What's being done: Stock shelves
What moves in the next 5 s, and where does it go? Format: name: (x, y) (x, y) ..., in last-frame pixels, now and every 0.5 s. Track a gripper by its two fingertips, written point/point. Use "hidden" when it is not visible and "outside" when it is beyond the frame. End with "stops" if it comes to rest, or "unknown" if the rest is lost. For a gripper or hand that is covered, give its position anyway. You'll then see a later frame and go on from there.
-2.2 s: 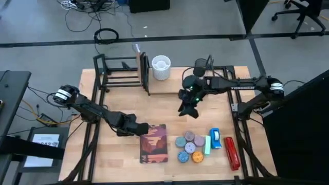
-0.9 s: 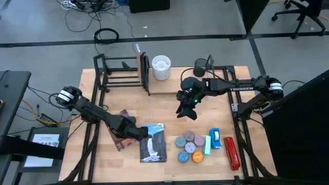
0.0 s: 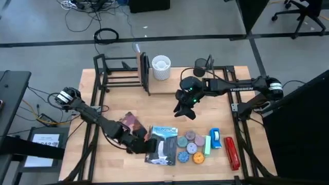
red canyon notebook: (131, 133) (131, 133) (130, 132) (129, 132) (129, 129) (132, 119) (131, 119) (132, 119) (138, 117) (141, 116) (141, 116)
left gripper: (150, 145)/(148, 150) (148, 145)/(145, 151) (143, 145)/(139, 150) (139, 144)/(134, 149) (136, 141)/(131, 147) (140, 131)/(137, 137) (138, 133)/(135, 139) (135, 131)/(132, 137) (136, 129)/(133, 136) (139, 128)/(137, 135) (144, 126)/(142, 134)
right gripper: (174, 112)/(175, 116) (172, 111)/(173, 115) (172, 109)/(173, 113) (172, 108)/(172, 111) (171, 106)/(171, 110) (166, 106)/(166, 109) (151, 110)/(152, 113) (149, 111)/(151, 113) (152, 115)/(153, 117) (154, 114)/(156, 116) (155, 112)/(157, 115)

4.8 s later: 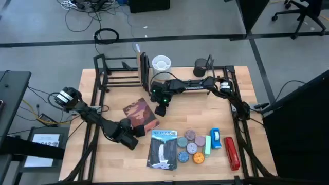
red canyon notebook: (141, 116) (141, 116) (148, 114) (152, 112) (154, 112) (155, 112) (153, 111) stops
left gripper: (143, 127)/(142, 135) (144, 124)/(143, 132) (144, 120)/(144, 128) (145, 118)/(146, 125) (145, 117)/(148, 123) (145, 118)/(149, 123) (145, 120)/(150, 126) (146, 120)/(150, 127) stops
right gripper: (155, 110)/(157, 112) (155, 116)/(157, 118) (157, 118)/(159, 120) (160, 117)/(162, 119) (162, 116)/(164, 118) (162, 115)/(164, 117) (163, 115)/(165, 117) (165, 110)/(167, 113) (163, 111)/(165, 113) (162, 114)/(164, 116) (163, 115)/(164, 117)

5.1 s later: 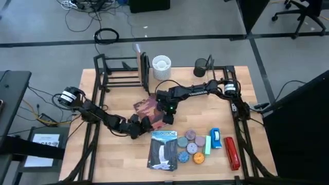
red canyon notebook: (152, 112) (154, 107) (134, 64) (129, 53) (132, 58) (134, 61) (136, 63) stops
Yellowstone notebook: (163, 150) (163, 155) stops
left gripper: (148, 119)/(152, 127) (151, 118)/(153, 124) (143, 89)/(144, 92) (136, 70)/(138, 71) (135, 70)/(137, 70) (136, 71)/(138, 71) (136, 72)/(139, 72) (136, 72)/(139, 72) (135, 71)/(140, 71) (133, 69)/(139, 68) (131, 68)/(136, 66)
right gripper: (163, 115)/(164, 117) (172, 107)/(174, 109) (176, 100)/(178, 102) stops

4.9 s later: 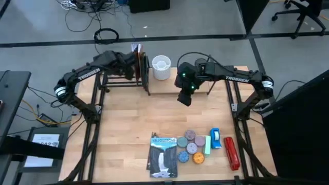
Yellowstone notebook: (163, 157) (163, 157) (163, 157) (163, 157) (163, 157) (163, 157) (163, 157) (161, 155) (149, 142) (139, 132) (136, 129)
left gripper: (131, 67)/(136, 66) (132, 68)/(137, 67) (133, 71)/(138, 70) (132, 70)/(137, 68) (126, 67)/(132, 63) (133, 95)/(138, 92) (145, 126)/(148, 122) (151, 137)/(152, 136) (144, 131)/(145, 129) (137, 128)/(138, 126) (131, 131)/(133, 129)
right gripper: (177, 98)/(179, 100) (178, 103)/(179, 105) (177, 103)/(179, 105) (177, 103)/(178, 105) (177, 103)/(178, 105) (173, 109)/(175, 112) (170, 118)/(172, 122) (169, 124)/(171, 127) (168, 118)/(170, 121) (168, 116)/(168, 120) (166, 117)/(166, 123)

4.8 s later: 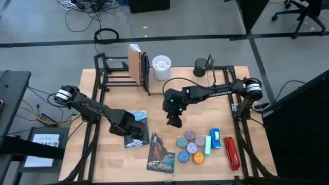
Yellowstone notebook: (136, 129) (137, 129) (145, 129) (152, 128) (159, 127) (163, 125) (168, 120) (156, 92) (132, 49) (120, 33) (124, 54)
Acadia notebook: (162, 153) (163, 153) (169, 155) (173, 157) (181, 158) (185, 157) stops
orange tape roll: (198, 158) (199, 158) (201, 162) (203, 166) (206, 175) (208, 180) stops
blue tape roll: (184, 157) (184, 157) (187, 158) (191, 160) (199, 165) (203, 168) stops
lavender tape roll: (192, 148) (192, 148) (196, 151) (202, 154) (210, 162) (215, 166) stops
teal tape roll: (182, 142) (183, 142) (188, 143) (194, 145) (204, 152) (208, 156) stops
left gripper: (132, 131)/(133, 128) (131, 132)/(133, 129) (136, 130)/(137, 126) (144, 128)/(145, 122) (150, 125)/(150, 120) (154, 123)/(153, 118) (159, 122)/(158, 119) (149, 99)/(149, 97) (129, 63)/(131, 62) (119, 46)/(121, 46) (123, 57)/(126, 57)
right gripper: (167, 118)/(167, 124) (166, 116)/(165, 122) (167, 115)/(167, 120) (170, 112)/(170, 117) (165, 109)/(165, 116) (164, 107)/(162, 114) (161, 103)/(160, 106) (167, 91)/(168, 94) (180, 75)/(180, 78) (187, 66)/(188, 70) (186, 69)/(187, 72)

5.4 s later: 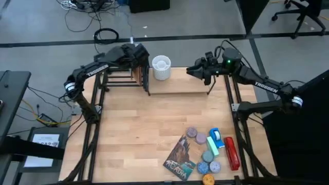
Yellowstone notebook: (132, 58) (133, 65) stops
left gripper: (131, 59)/(133, 59) (132, 63)/(135, 63) (131, 63)/(133, 63) (133, 65)/(135, 65) (134, 67)/(137, 67) (133, 67)/(137, 67) (132, 66)/(138, 66) (131, 65)/(139, 65) (131, 65)/(140, 65) (134, 69)/(143, 68) (145, 95)/(152, 88)
right gripper: (186, 69)/(187, 72) (186, 69)/(187, 73) (186, 69)/(187, 73) (186, 70)/(187, 73) (186, 70)/(187, 74) (186, 70)/(187, 74) (186, 71)/(187, 74) (186, 71)/(187, 74) (186, 72)/(186, 76) (186, 76)/(186, 80) (184, 92)/(186, 97)

